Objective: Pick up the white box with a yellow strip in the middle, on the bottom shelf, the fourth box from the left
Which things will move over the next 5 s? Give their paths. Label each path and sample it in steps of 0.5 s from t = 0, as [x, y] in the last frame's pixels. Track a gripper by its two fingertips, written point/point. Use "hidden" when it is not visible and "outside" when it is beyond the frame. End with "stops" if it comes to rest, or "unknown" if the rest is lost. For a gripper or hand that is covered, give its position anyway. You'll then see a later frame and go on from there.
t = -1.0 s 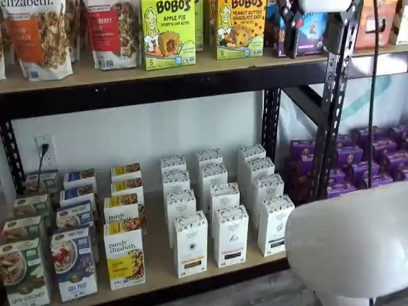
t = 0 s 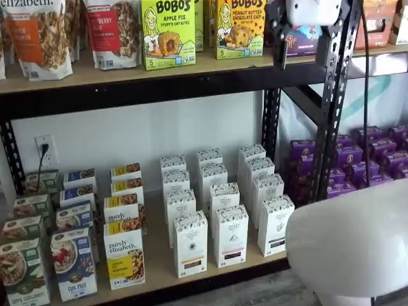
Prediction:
gripper: [280, 64]/[319, 62] [270, 80]/[308, 76] [258, 106]/[295, 101] [246, 130]/[281, 124] [237, 149]/[271, 142] [225, 163]/[257, 156] [217, 171]/[249, 163] [213, 182]/[242, 175] [209, 190]/[237, 182] [203, 194]/[229, 187] [201, 198]/[226, 191]

